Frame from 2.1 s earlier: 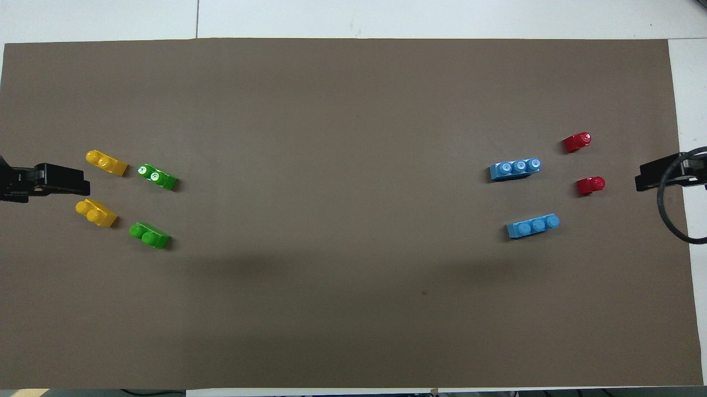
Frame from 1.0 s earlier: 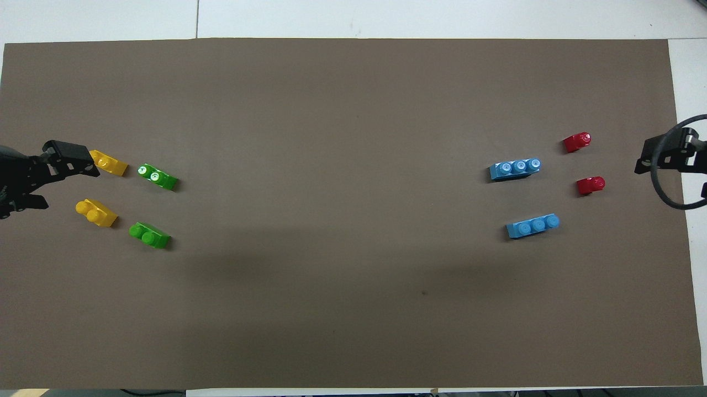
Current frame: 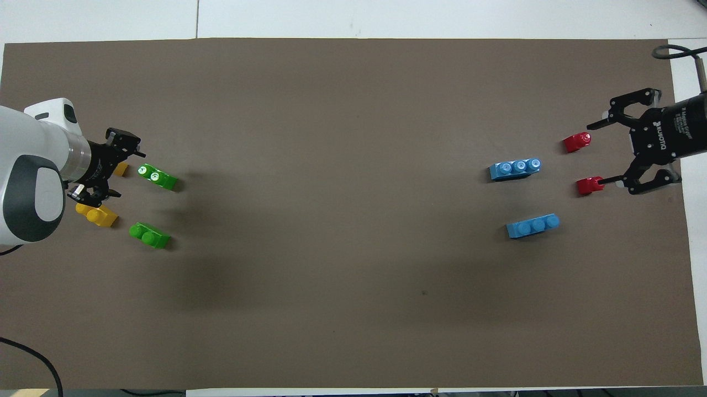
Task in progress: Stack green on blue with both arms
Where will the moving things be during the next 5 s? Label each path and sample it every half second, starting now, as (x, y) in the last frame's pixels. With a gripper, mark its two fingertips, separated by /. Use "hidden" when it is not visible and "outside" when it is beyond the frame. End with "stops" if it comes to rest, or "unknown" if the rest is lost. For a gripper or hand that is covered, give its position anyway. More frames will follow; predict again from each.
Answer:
green toy brick: (157, 176) (157, 176) (157, 176) (157, 177) (157, 177) (159, 163) (171, 149) (192, 140) (200, 138) (204, 140) (232, 149)
long blue toy brick: (515, 169) (515, 169) (515, 169) (515, 169) (515, 169) (515, 169) (515, 164) (517, 154) (504, 143) (405, 139) (340, 167)
robot's left gripper: (138, 154)/(116, 190) (147, 150)/(130, 186) (156, 155)/(139, 190) (159, 160)/(145, 192) (157, 169)/(151, 181) (155, 157)/(150, 170) (171, 136)/(168, 152) (192, 129)/(190, 146) (197, 130)/(195, 147) (198, 133)/(197, 150) (227, 141)/(226, 158)
robot's right gripper: (601, 180)/(590, 130) (570, 181)/(556, 138) (554, 172)/(544, 133) (538, 173)/(529, 135) (537, 179)/(527, 142) (532, 181)/(524, 144) (526, 174)/(521, 152) (523, 164)/(520, 151) (499, 144)/(497, 130) (413, 145)/(412, 130) (345, 175)/(344, 159)

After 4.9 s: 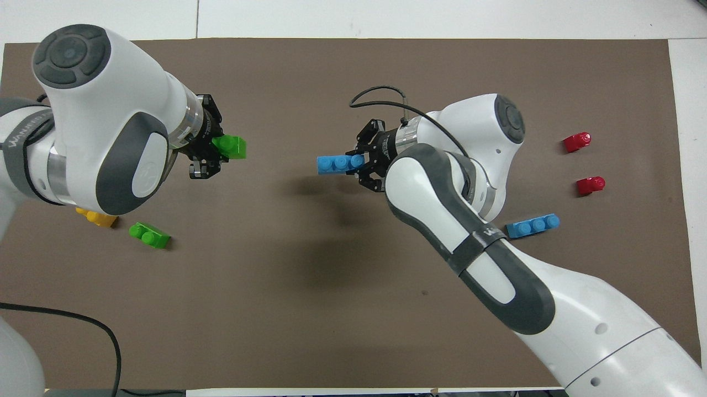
green toy brick: (228, 147) (263, 161) (292, 176) (303, 181) (310, 184) (315, 185) (319, 186) stops
long blue toy brick: (341, 164) (329, 182) (331, 191) stops
robot's left gripper: (222, 140)/(221, 157) (256, 153)/(256, 170) (287, 170)/(288, 186) (298, 175)/(300, 191) (306, 177)/(307, 192) (309, 176)/(311, 191) (316, 178)/(317, 193) (317, 179)/(318, 193) (310, 172)/(310, 200) (283, 160)/(284, 203) (231, 146)/(228, 194)
robot's right gripper: (351, 170)/(351, 155) (336, 188)/(336, 174) (339, 197)/(339, 183) (339, 196)/(340, 182) (339, 196)/(340, 182) (340, 196)/(340, 182) (340, 196)/(340, 182) (339, 196)/(340, 182) (340, 196)/(340, 182) (349, 206)/(351, 172) (377, 179)/(382, 144)

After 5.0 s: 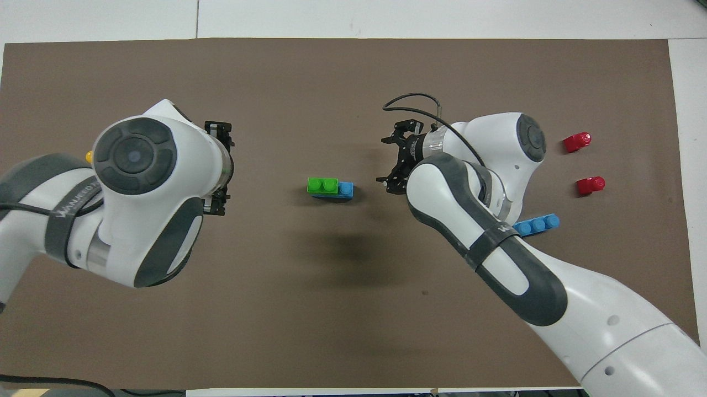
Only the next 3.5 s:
robot's left gripper: (231, 146)/(228, 194) (153, 143)/(132, 191) (88, 171)/(35, 198) (71, 186)/(10, 201) (75, 194)/(13, 200) (82, 182)/(23, 191) (76, 173)/(16, 183) (74, 174)/(14, 184)
robot's right gripper: (377, 179)/(382, 144) (442, 154)/(434, 110) (496, 154)/(466, 118) (577, 154)/(523, 146) (650, 170)/(590, 171) (669, 178)/(608, 177) (677, 176)/(614, 175) (677, 176)/(614, 175)

